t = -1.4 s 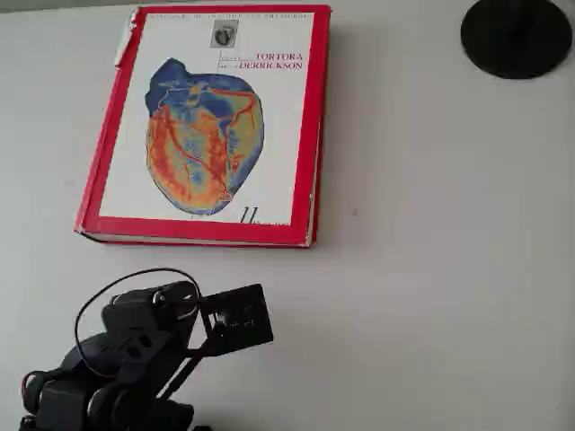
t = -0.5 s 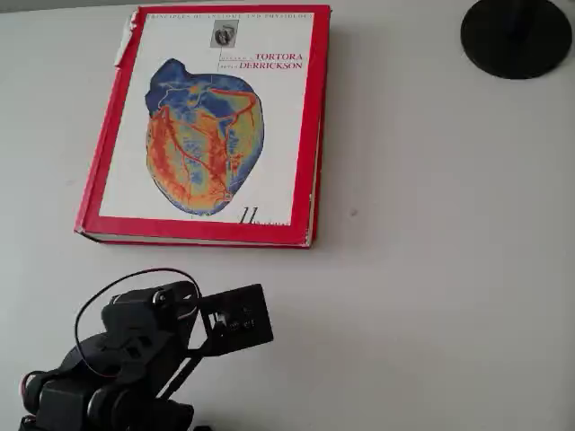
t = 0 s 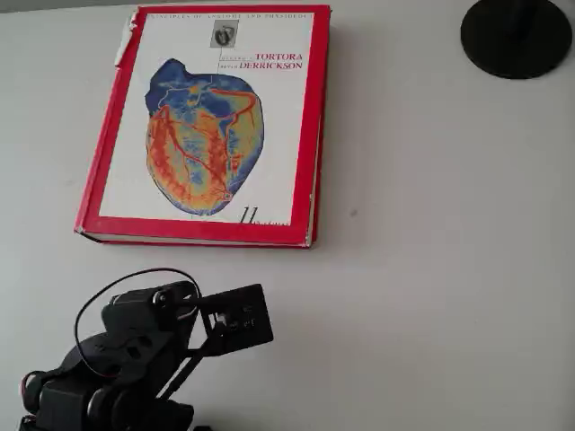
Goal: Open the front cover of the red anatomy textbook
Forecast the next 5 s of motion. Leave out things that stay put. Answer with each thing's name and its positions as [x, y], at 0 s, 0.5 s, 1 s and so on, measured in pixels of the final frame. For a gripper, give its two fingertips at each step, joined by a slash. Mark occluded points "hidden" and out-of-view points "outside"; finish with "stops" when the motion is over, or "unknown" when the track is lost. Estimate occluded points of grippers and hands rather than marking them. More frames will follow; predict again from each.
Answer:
red anatomy textbook front cover: [212, 121] [212, 121] [212, 121] [212, 121] [212, 121] [212, 121] [210, 119] [208, 116] [200, 109] [148, 94] [91, 92]
black robot gripper: [191, 291]/[197, 304] [208, 269]/[215, 290] [224, 248]/[233, 277] [241, 226]/[252, 264] [253, 223]/[263, 257] [266, 219]/[274, 250] [272, 208]/[279, 236] [276, 196]/[282, 220] [270, 173]/[275, 193] [178, 105]/[184, 123] [63, 82]/[71, 100]

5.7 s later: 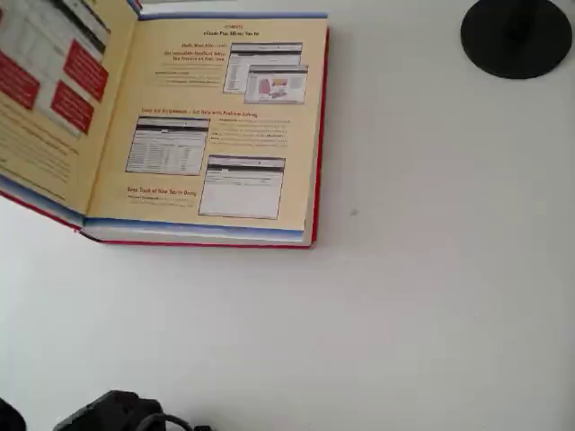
red anatomy textbook front cover: [38, 101] [38, 121] stops
black robot gripper: outside outside [122, 159]/[134, 192] [185, 285]/[192, 301] [197, 304]/[202, 317] stops

